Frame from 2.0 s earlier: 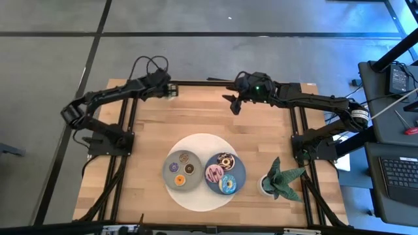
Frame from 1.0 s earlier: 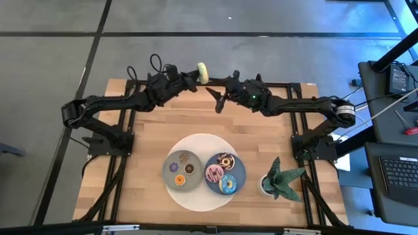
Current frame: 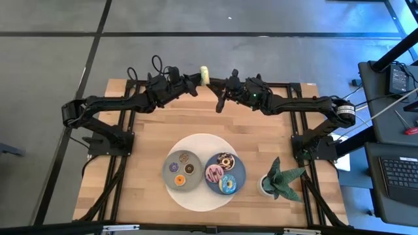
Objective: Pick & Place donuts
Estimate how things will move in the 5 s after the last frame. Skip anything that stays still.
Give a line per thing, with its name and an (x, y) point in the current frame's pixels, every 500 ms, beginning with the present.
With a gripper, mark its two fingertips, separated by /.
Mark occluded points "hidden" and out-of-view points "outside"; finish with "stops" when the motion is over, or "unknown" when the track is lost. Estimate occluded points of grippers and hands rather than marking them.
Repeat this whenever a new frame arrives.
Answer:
green frosted donut: (204, 76) (208, 80) (215, 92) (236, 139) (242, 160) (242, 169) (241, 177) (240, 182) stops
robot's left gripper: (203, 73)/(204, 74) (203, 73)/(204, 74) (191, 72)/(195, 75) (187, 75)/(191, 77) (186, 78)/(191, 80) (185, 76)/(189, 78) (184, 79)/(189, 81) stops
robot's right gripper: (206, 84)/(208, 81) (208, 81)/(208, 81) (217, 85)/(217, 84) (244, 144)/(244, 144) (249, 159)/(249, 159) (244, 168)/(244, 168) (244, 176)/(244, 176) (243, 177)/(243, 177) (241, 175)/(241, 175) (239, 175)/(239, 175) (238, 176)/(238, 176)

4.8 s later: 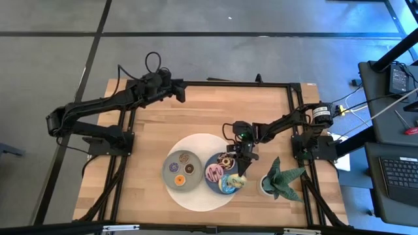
green frosted donut: (237, 181) (236, 181) (246, 185) (236, 221) (222, 209) stops
robot's left gripper: (183, 80)/(188, 83) (183, 82)/(188, 84) (183, 82)/(188, 84) (182, 82)/(187, 85) (181, 86)/(185, 89) (185, 91)/(189, 95) (191, 121)/(193, 127) (187, 148)/(187, 155) stops
robot's right gripper: (239, 176)/(239, 176) (238, 176)/(238, 176) (238, 175)/(236, 175) (232, 165)/(230, 164) (227, 159)/(225, 158) (224, 146)/(223, 142) (224, 157)/(222, 150) (221, 201)/(219, 194) (230, 216)/(226, 209) (229, 216)/(226, 212) (229, 214)/(228, 213)

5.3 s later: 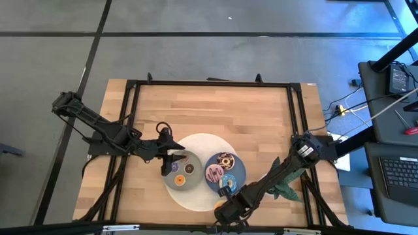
green frosted donut: (223, 209) (208, 201) (213, 181) (219, 161) (225, 141) (225, 129) (227, 133) (224, 125) (223, 121) stops
robot's left gripper: (185, 149)/(186, 156) (186, 149)/(186, 156) (187, 145)/(187, 153) (205, 134)/(206, 143) (212, 120)/(213, 128) (211, 114)/(210, 117) (213, 116)/(213, 121) (212, 116)/(212, 123) (213, 115)/(214, 122) (214, 116)/(213, 123) (213, 120)/(213, 120)
robot's right gripper: (227, 214)/(227, 213) (213, 207)/(213, 207) (219, 178)/(219, 178) (226, 153)/(226, 153) (230, 138)/(229, 138) (230, 127)/(230, 127) (230, 133)/(230, 133) (228, 119)/(228, 119) (226, 120)/(226, 120) (224, 120)/(224, 120) (222, 119)/(222, 119)

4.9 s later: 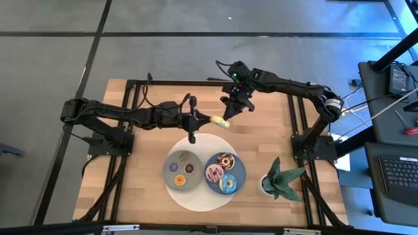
green frosted donut: (220, 121) (218, 122) (221, 125) (232, 136) (235, 159) (235, 167) (236, 170) (237, 171) stops
robot's left gripper: (214, 119)/(214, 120) (212, 121)/(212, 121) (208, 126)/(208, 126) (228, 136)/(228, 136) (232, 159)/(232, 159) (230, 165)/(230, 165) (232, 170)/(232, 170) stops
robot's right gripper: (224, 120)/(223, 120) (222, 107)/(220, 106) (228, 79)/(228, 74) (246, 90)/(246, 84) stops

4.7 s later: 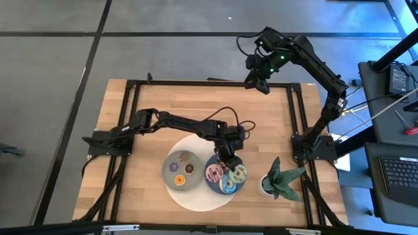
robot's left gripper: (233, 170)/(233, 171) (231, 170)/(233, 171) (231, 165)/(233, 166) (232, 148)/(233, 149) (213, 126)/(212, 129) (185, 113)/(185, 116) (169, 111)/(169, 115) (160, 115)/(159, 118) (157, 111)/(156, 114) (158, 108)/(158, 111) (162, 113)/(161, 116)
robot's right gripper: (245, 89)/(245, 83) (245, 89)/(245, 83) (246, 89)/(245, 83) (246, 89)/(245, 83) (248, 97)/(244, 92) (228, 80)/(230, 76) (253, 97)/(256, 93) (265, 101)/(268, 98) (270, 100)/(274, 96) (268, 100)/(272, 97) (262, 108)/(266, 104)

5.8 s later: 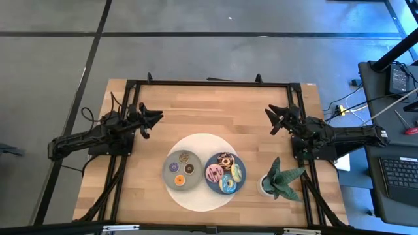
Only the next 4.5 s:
robot's right gripper: (265, 109)/(269, 105) (267, 109)/(271, 106) (266, 117)/(269, 112) (265, 118)/(267, 113) (262, 124)/(264, 118) stops

